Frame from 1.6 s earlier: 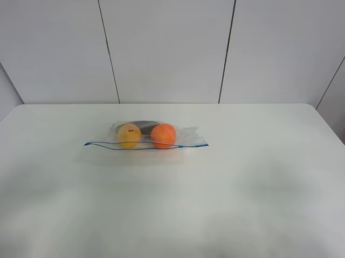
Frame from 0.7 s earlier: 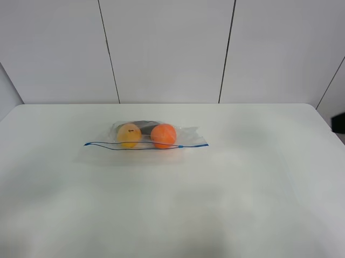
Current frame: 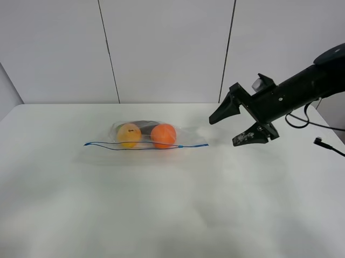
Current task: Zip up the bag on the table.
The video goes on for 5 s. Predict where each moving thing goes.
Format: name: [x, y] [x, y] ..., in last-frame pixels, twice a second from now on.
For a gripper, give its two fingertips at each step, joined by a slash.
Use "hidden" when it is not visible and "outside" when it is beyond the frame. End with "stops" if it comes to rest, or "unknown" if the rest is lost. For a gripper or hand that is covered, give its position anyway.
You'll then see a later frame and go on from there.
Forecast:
left gripper: outside outside outside outside outside outside outside outside outside [27, 96]/[3, 115] [94, 115]/[73, 133]
right gripper: [210, 122]/[233, 144] [205, 130]/[222, 145] [201, 137]/[210, 147] [196, 145]/[199, 149] [195, 141]/[197, 146] [194, 137]/[196, 142] [194, 134]/[195, 138] stops

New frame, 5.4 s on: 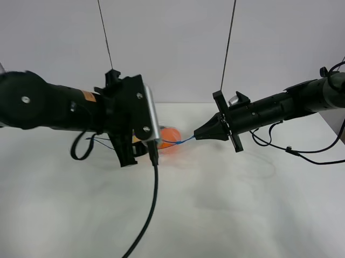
left gripper: [151, 132]/[146, 152] [177, 134]/[181, 159] [179, 137]/[183, 149] [178, 142]/[180, 145] [179, 142]/[180, 144] [180, 141]/[181, 144] [169, 133]/[170, 135] [146, 129]/[147, 131] [122, 125]/[123, 128] [105, 125]/[106, 128] [94, 125]/[94, 129]

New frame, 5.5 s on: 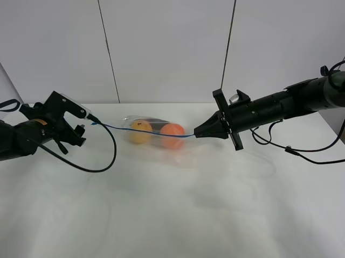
left gripper: [82, 126]/[83, 131] [70, 131]/[82, 133] [54, 141]/[80, 141] [33, 144]/[70, 142] [11, 157]/[38, 156] [0, 185]/[7, 186] outside outside outside outside outside
right gripper: [194, 132]/[196, 137] [194, 132]/[196, 137] [194, 132]/[195, 137] [194, 132]/[195, 137] [194, 132]/[195, 137] [194, 132]/[195, 137] [194, 132]/[195, 137] [188, 123]/[204, 148] [231, 126]/[261, 131] [262, 157]/[288, 159] [292, 188]/[315, 186]

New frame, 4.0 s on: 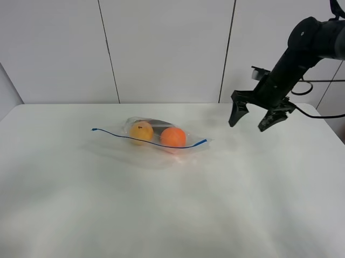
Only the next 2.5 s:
right gripper: [231, 126]/[261, 131] [262, 157]/[288, 159] [292, 188]/[315, 186] [323, 212]/[336, 209] [343, 221]/[344, 219] outside

